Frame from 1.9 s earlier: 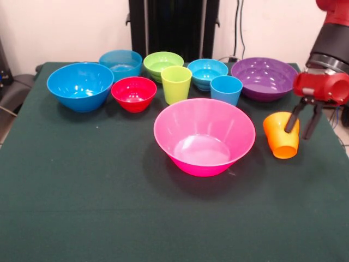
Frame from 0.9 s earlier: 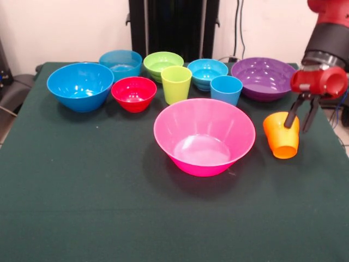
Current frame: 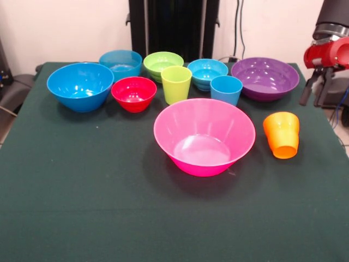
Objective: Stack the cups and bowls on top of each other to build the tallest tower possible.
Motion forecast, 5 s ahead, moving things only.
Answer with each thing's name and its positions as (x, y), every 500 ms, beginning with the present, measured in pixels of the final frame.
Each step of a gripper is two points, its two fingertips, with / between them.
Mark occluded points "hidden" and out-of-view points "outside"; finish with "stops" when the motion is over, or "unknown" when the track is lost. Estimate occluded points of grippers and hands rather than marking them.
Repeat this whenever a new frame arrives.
gripper: (314, 104)/(303, 103) (313, 111)/(302, 110) (311, 113)/(301, 112) (299, 110)/(290, 109) (292, 113)/(283, 112) (287, 118)/(278, 117) (291, 118)/(282, 117) (299, 112)/(289, 112) (288, 108)/(279, 107) (285, 108)/(275, 107) (281, 114)/(272, 114)

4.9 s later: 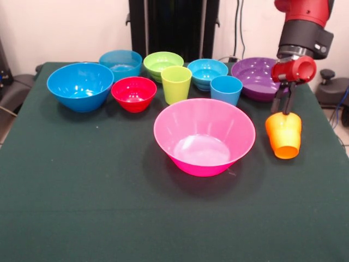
gripper: (283, 113)/(273, 113) (281, 116)/(271, 116) (283, 116)/(274, 115) (284, 116)/(275, 115) (285, 115)/(276, 115) (284, 116)/(275, 116) (275, 118)/(267, 118) (263, 123)/(256, 122) (276, 122)/(269, 121) (297, 118)/(289, 117) (305, 114)/(297, 113)

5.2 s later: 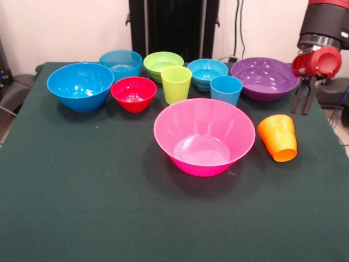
orange cup: (278, 138) (278, 138) (281, 138) (297, 141) (318, 151) (327, 158) (329, 159) (326, 157) (320, 153) (313, 148) (306, 145)
gripper: (302, 113)/(294, 112) (293, 110)/(285, 109) (290, 111)/(281, 111) (280, 121)/(271, 121) (269, 127)/(261, 126) (280, 123)/(272, 122) (301, 126)/(294, 123) (299, 121)/(294, 111) (278, 61)/(276, 45) (290, 48)/(284, 36) (279, 74)/(272, 66)

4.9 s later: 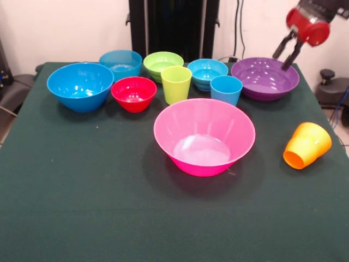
orange cup: (307, 145) (302, 142) (299, 141) stops
purple bowl: (265, 79) (262, 72) stops
gripper: (280, 70)/(273, 62) (279, 101)/(274, 98) (274, 112)/(273, 111) (268, 112)/(269, 113) (281, 108)/(282, 108) (322, 91)/(322, 94) (339, 87)/(339, 92) (310, 86)/(305, 92) (310, 91)/(306, 98) (335, 98)/(327, 106) (336, 105)/(327, 112)

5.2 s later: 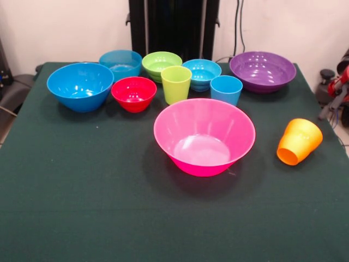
orange cup: (299, 141) (299, 141) (299, 141) (299, 141) (298, 141) (296, 142) (301, 143) (306, 142) stops
gripper: (331, 107)/(323, 115) (321, 113)/(312, 120) (323, 114)/(314, 121) (329, 116)/(319, 123) (317, 122)/(308, 128) (310, 124)/(301, 131) (313, 123)/(304, 129) (326, 91)/(324, 104) (296, 28)/(300, 51) outside (299, 22)/(302, 38)

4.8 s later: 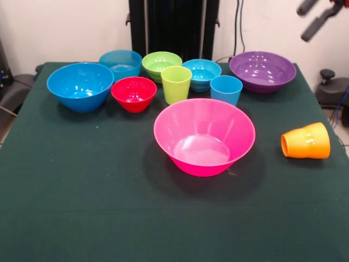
gripper: (297, 11)/(300, 30) (291, 57)/(294, 65) (282, 81)/(285, 89) (290, 112)/(296, 121) (310, 132)/(317, 141) (326, 130)/(332, 138) (343, 127)/(347, 134) (339, 124)/(342, 130) (312, 110)/(315, 117) (283, 125)/(287, 131) (284, 149)/(290, 155)

